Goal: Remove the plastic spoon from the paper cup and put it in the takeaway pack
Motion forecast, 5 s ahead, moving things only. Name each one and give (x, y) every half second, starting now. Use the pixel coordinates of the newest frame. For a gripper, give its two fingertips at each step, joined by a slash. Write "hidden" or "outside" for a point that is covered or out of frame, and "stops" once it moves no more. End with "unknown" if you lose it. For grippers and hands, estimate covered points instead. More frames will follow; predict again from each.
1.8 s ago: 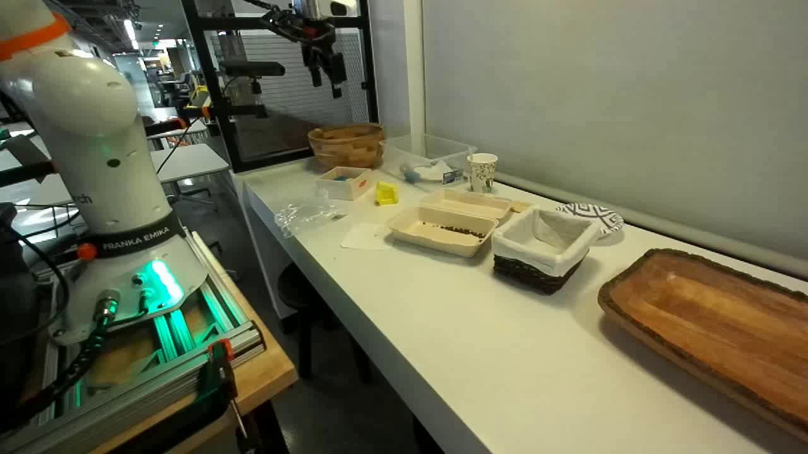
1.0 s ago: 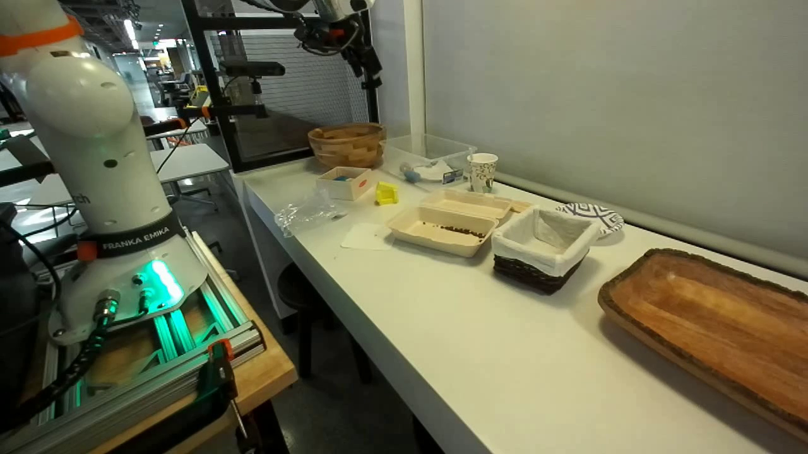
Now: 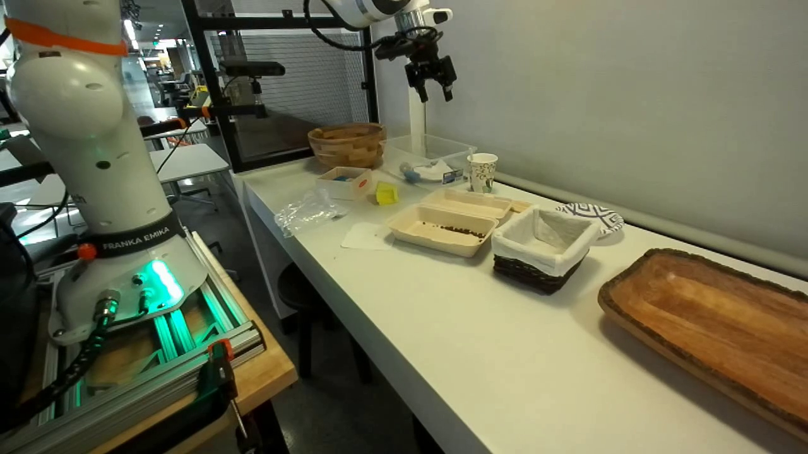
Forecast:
gripper: (449, 100)/(426, 101) (456, 103)/(430, 106) (469, 108)/(438, 114) (480, 125)/(449, 133) (482, 126)/(451, 134) (482, 138)/(454, 147) (478, 143)/(457, 153) (479, 147)/(464, 155) (481, 146)/(468, 154) (478, 152)/(472, 155) (476, 153)/(474, 154)

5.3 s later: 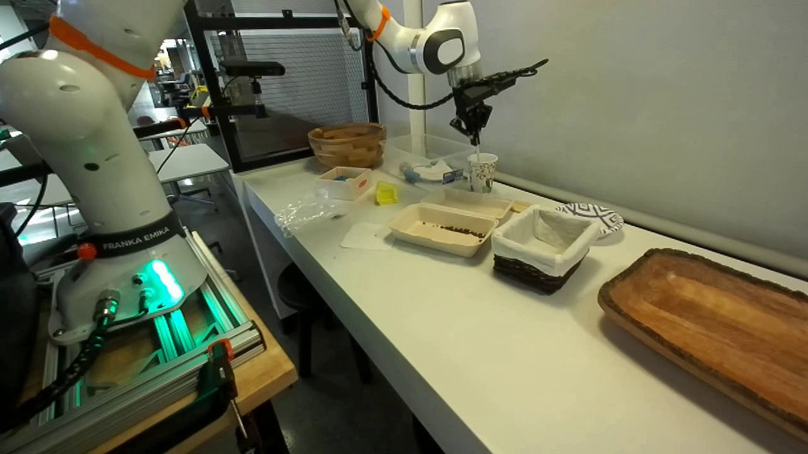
white plastic spoon: (480, 161) (479, 133) (458, 120) (440, 121) (446, 125) (421, 153) (407, 170) (409, 185) (423, 201) (424, 211) (421, 213)
gripper: (476, 144)/(475, 145) (476, 115)/(474, 115) (458, 100)/(457, 101) (438, 101)/(437, 101) (440, 102)/(439, 103) (421, 129)/(419, 129) (394, 144)/(393, 144) (405, 161)/(404, 161) (416, 178)/(415, 178) (421, 186)/(417, 187) (428, 185)/(407, 191)

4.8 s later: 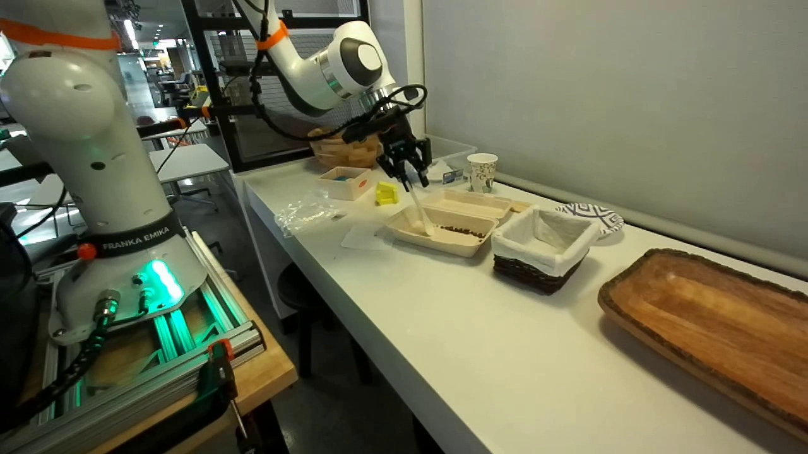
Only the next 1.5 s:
gripper: (426, 185)/(411, 189) (425, 189)/(407, 194) (424, 197)/(401, 202) (417, 199)/(390, 201)

